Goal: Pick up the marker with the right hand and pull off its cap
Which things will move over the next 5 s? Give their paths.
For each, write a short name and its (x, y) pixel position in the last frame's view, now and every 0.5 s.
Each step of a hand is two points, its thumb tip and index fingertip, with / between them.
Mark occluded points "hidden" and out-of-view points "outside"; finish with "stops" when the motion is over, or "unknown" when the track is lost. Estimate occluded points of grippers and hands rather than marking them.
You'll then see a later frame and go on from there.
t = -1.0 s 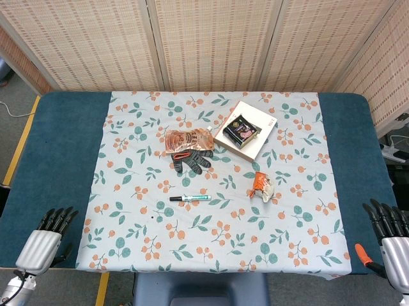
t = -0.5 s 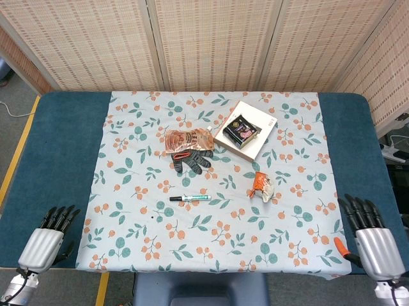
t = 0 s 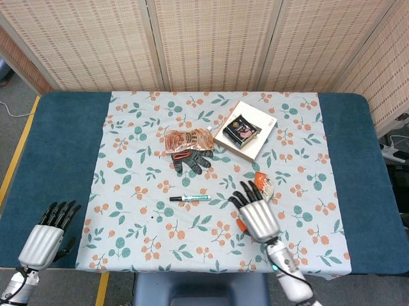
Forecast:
left robot hand: (74, 237)/(81, 205) (71, 235)/(77, 203) (69, 234)/(74, 202) (69, 234)/(74, 202) (69, 234)/(74, 202) (68, 233)/(73, 201) (68, 233)/(73, 201) (104, 219)/(113, 204) (156, 210)/(162, 193) (167, 203)/(171, 191) (171, 201)/(174, 191)
right robot hand: (238, 220)/(229, 199) (201, 203)/(196, 189) (195, 201)/(190, 187) (194, 202)/(189, 188) (194, 203)/(190, 189) (194, 205)/(189, 192) (194, 205)/(189, 195) (194, 203)/(190, 193) (197, 201)/(192, 189) stops

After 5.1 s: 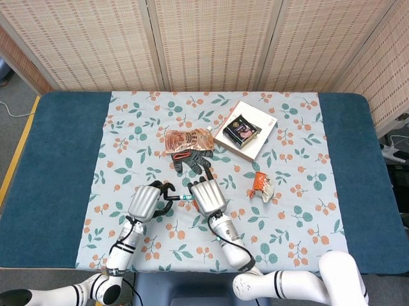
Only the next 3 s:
black marker cap: (173, 198) (173, 197) (171, 193) (170, 193) (170, 193) (166, 191) (158, 195)
left robot hand: (171, 201)/(174, 191) (171, 200)/(171, 194) (169, 195)/(170, 191) (168, 194)/(168, 190) (168, 195)/(169, 190) (164, 193)/(165, 188) (157, 197)/(158, 192)

